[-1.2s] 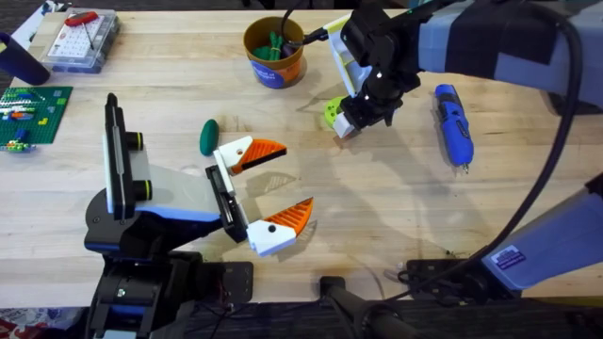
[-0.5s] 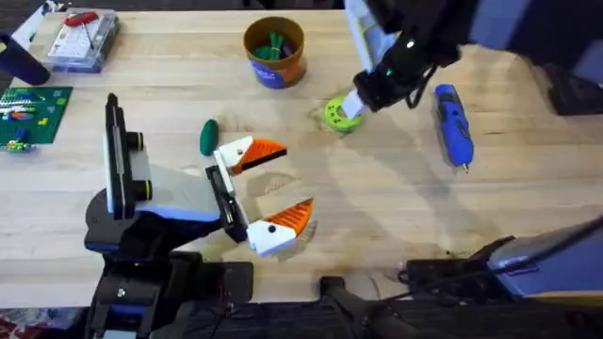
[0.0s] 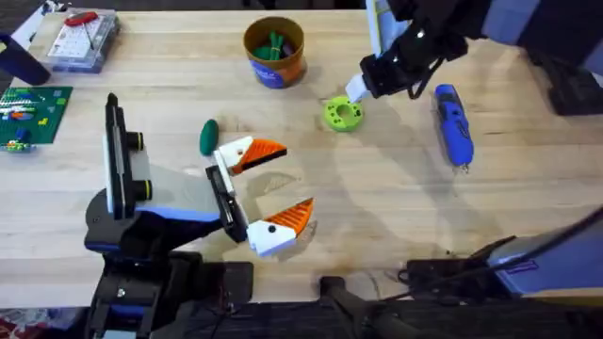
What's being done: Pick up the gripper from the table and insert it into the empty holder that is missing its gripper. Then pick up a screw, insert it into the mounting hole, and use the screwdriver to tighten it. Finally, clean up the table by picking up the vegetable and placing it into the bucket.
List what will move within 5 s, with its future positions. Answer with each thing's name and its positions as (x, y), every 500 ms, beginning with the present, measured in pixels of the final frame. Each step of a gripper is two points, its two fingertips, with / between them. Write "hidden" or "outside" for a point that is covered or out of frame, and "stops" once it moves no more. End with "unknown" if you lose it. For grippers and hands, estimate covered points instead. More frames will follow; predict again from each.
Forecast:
robot's right gripper: (362, 98)/(380, 92) (358, 111)/(375, 106) (356, 115)/(372, 109) (356, 116)/(372, 110) (359, 115)/(368, 111) (362, 114)/(366, 112) (364, 113)/(364, 113) (364, 113)/(364, 113) (369, 102)/(369, 102) (392, 59)/(392, 59) (345, 56)/(345, 56)

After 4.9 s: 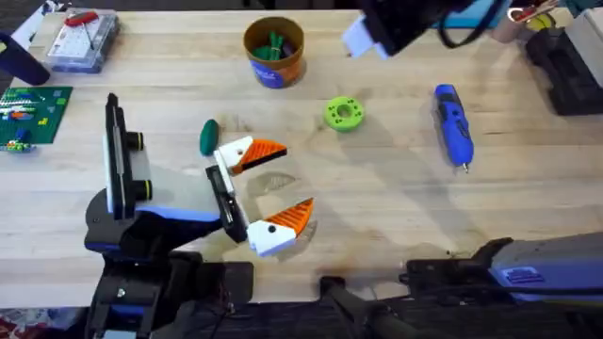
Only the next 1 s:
robot's right gripper: (358, 49)/(358, 49) (302, 84)/(302, 84) (271, 115)/(271, 115)

